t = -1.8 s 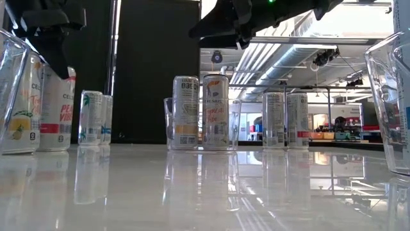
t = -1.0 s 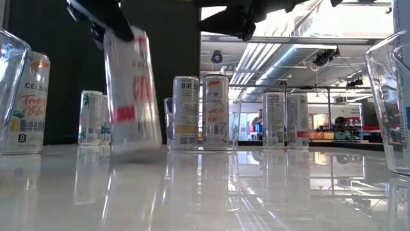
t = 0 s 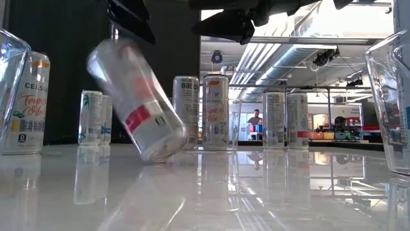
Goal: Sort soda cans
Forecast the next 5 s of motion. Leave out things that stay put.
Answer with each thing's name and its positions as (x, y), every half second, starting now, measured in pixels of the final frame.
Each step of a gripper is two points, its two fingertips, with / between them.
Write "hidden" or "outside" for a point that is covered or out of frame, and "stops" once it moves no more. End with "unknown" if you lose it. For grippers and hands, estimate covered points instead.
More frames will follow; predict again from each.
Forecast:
white Peach Vibe can with red band: (137, 100) (124, 118) (110, 137) (117, 137) (141, 133) (168, 67) (190, 13) (204, 2) (203, 2) (198, 4) (195, 5)
robot's left gripper: (155, 33)/(150, 11) (128, 52)/(122, 46) (89, 30)/(90, 22) (81, 38)/(79, 31) (78, 33)/(73, 25) outside outside outside outside outside outside
robot's right gripper: (192, 4)/(193, 29) (186, 14)/(192, 41) (111, 75)/(134, 89) (110, 138)/(137, 136) (145, 163)/(160, 157) (168, 68)/(176, 82) outside/(177, 5) outside outside outside/(186, 1) outside/(186, 4)

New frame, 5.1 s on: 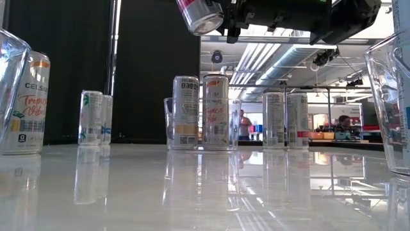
white Peach Vibe can with red band: (195, 5) (191, 7) (159, 6) hidden hidden hidden hidden hidden hidden hidden hidden
robot's right gripper: outside/(186, 3) outside/(185, 5) (181, 11)/(187, 35) (181, 10)/(187, 38) outside/(188, 27) outside/(190, 12) outside/(190, 5) outside/(190, 3) stops

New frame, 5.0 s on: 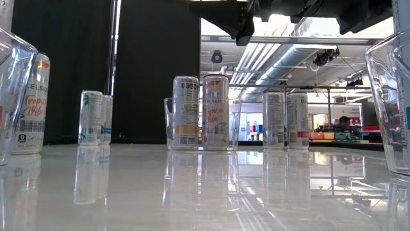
white and orange Tropical Vibe can: (26, 103) (26, 103) (26, 103) (26, 103) (26, 103) (32, 90) (40, 73) (127, 42) (163, 76) (167, 87) (166, 88)
robot's left gripper: outside outside (22, 16)/outside outside/(6, 36) (8, 69)/(15, 63) (30, 71)/(36, 63) (37, 54)/(40, 44) outside (172, 51)/(183, 36) (172, 57)/(184, 40) (171, 58)/(184, 40)
robot's right gripper: outside/(190, 4) outside/(192, 6) outside outside outside outside outside outside outside stops

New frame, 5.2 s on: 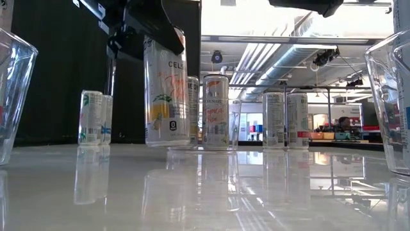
white and orange Tropical Vibe can: (166, 88) (166, 90) (161, 98) (156, 99) (157, 99) (158, 98) (159, 98) (159, 98) (185, 33) (209, 56) hidden
robot's left gripper: (171, 58)/(184, 40) (172, 60)/(185, 41) (170, 38)/(179, 10) (113, 18)/outside (94, 38)/(101, 16) (98, 41)/(107, 21) (104, 32)/(109, 7) outside (92, 21)/(97, 11) (83, 74)/(90, 75) (106, 72)/(114, 70)
robot's right gripper: outside outside/(272, 0) outside/(261, 16) outside/(171, 25) (134, 31)/(160, 49) (132, 27)/(159, 44) (133, 42)/(157, 59) (140, 50)/(159, 63) outside (208, 39)/(218, 44) (202, 91)/(210, 92)

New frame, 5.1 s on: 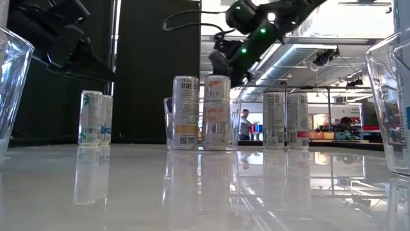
robot's left gripper: (108, 73)/(116, 71) (109, 74)/(117, 71) (110, 73)/(119, 69) (110, 73)/(119, 69) (119, 60)/(128, 53) (117, 49)/(129, 50) (90, 61)/(102, 63) (71, 80)/(86, 83) (77, 92)/(92, 95) (76, 91)/(91, 94) (79, 93)/(93, 97)
robot's right gripper: (205, 91)/(214, 92) (204, 89)/(214, 94) (206, 92)/(216, 98) (200, 80)/(211, 90) (203, 38)/(215, 43) (221, 49)/(232, 52) (237, 66)/(250, 64) stops

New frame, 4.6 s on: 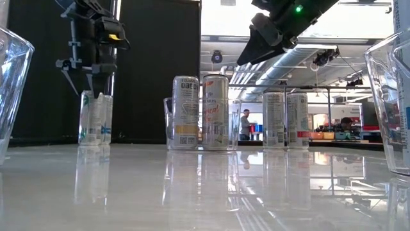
white can with green palm print: (90, 118) (92, 118) (93, 115) (95, 102) (100, 77) (108, 21) (90, 29) (57, 18) (24, 8) hidden hidden
robot's left gripper: (75, 90)/(90, 93) (80, 93)/(94, 96) (83, 94)/(98, 98) (82, 95)/(93, 98) (97, 57)/(105, 49) (105, 2)/outside (88, 30)/(89, 15) (47, 27)/(45, 9) outside outside outside
robot's right gripper: (238, 64)/(250, 63) (238, 63)/(250, 63) (238, 61)/(249, 62) (238, 58)/(249, 60) (235, 55)/(247, 58) (231, 50)/(244, 54) (227, 45)/(241, 52) (222, 39)/(237, 47) (216, 35)/(231, 43) (214, 34)/(230, 45) (215, 36)/(231, 47)

